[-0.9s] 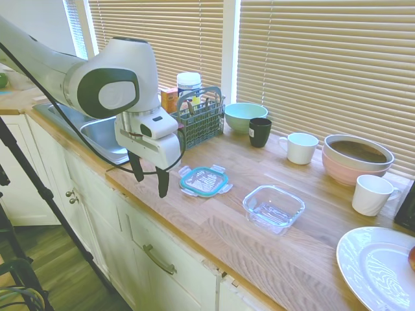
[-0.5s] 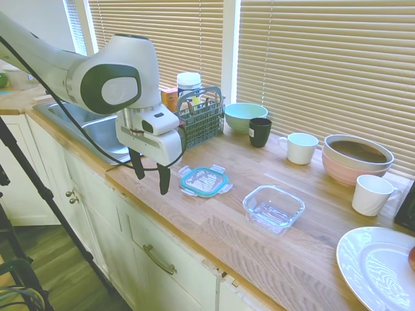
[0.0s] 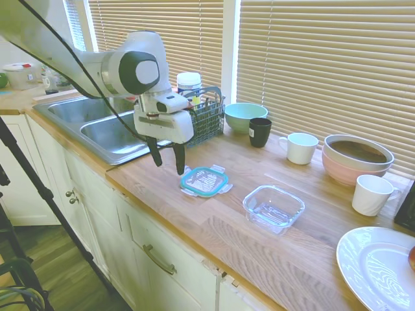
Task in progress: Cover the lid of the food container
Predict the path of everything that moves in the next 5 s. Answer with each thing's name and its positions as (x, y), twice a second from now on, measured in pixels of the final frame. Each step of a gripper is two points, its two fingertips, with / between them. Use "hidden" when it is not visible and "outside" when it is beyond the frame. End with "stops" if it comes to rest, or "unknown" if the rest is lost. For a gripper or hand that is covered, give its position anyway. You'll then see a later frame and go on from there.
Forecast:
clear lid with teal rim: (204, 181) (204, 181) (204, 182) (205, 182) (206, 182) (208, 183) (212, 184) (216, 186) (215, 180) (209, 171) (207, 164)
gripper: (179, 170)/(161, 164) (190, 166)/(172, 163) (196, 170)/(178, 169) (198, 168)/(180, 170) (204, 170)/(186, 173) (204, 170)/(186, 174) (201, 174)/(191, 176) (197, 176)/(195, 177) (197, 165)/(197, 165) (194, 146)/(194, 146) (199, 140)/(199, 140)

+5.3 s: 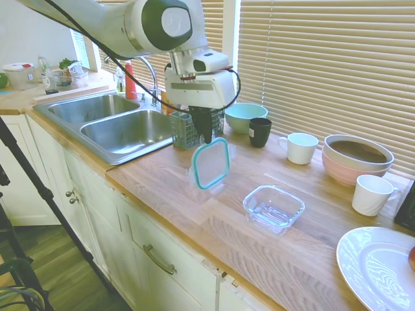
clear lid with teal rim: (211, 163) (227, 164) (243, 165) (253, 169) (259, 175) (266, 183) (270, 191) (271, 199) (270, 200) (268, 199) (264, 198)
clear glass food container: (274, 209) (274, 209) (274, 209) (274, 209) (274, 210) (275, 210) (274, 210) (272, 209) (269, 208) (267, 206) (264, 205)
gripper: (208, 139)/(208, 139) (225, 143)/(225, 143) (244, 142)/(244, 142) (255, 145)/(255, 145) (266, 153)/(266, 153) (281, 171)/(281, 171) (301, 185)/(301, 185) (298, 205)/(298, 205) (292, 214)/(292, 214) (291, 214)/(291, 214) (291, 214)/(282, 207)

